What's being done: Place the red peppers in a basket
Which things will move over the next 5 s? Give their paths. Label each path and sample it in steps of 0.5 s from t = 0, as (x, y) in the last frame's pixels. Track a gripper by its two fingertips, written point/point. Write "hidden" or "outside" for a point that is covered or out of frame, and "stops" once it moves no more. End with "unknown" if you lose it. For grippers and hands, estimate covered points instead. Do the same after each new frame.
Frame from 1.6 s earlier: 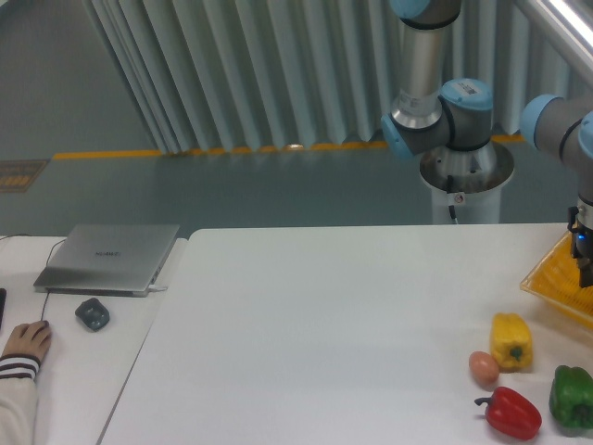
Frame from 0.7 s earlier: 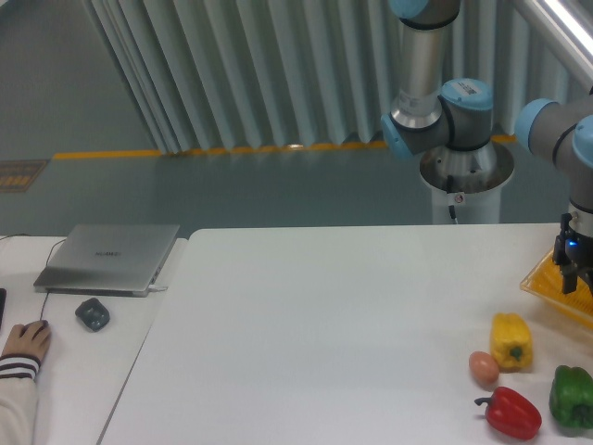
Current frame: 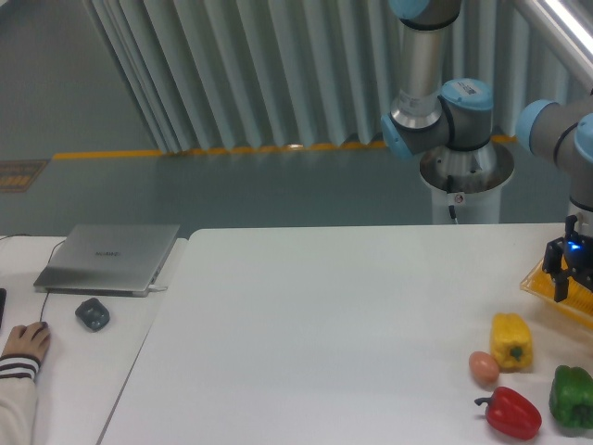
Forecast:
gripper: outside/(561, 300) outside/(541, 319) (591, 356)/(537, 327) (537, 376)/(510, 339) (516, 400)/(507, 357) (521, 422)/(511, 377) (523, 428)/(512, 383) (520, 429)/(510, 383) (522, 431)/(509, 385) (523, 433)/(507, 388) (521, 425)/(509, 397)

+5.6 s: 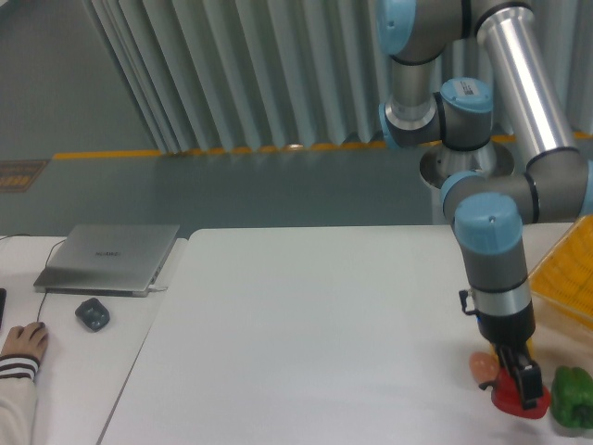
gripper: (528, 402)/(513, 379) (580, 347)/(558, 325) outside outside outside outside outside outside outside outside outside

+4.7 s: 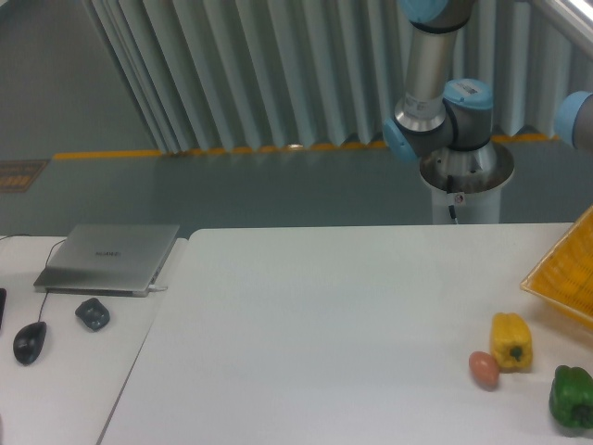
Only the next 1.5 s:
gripper: outside outside outside/(575, 294) (570, 338)/(541, 300)

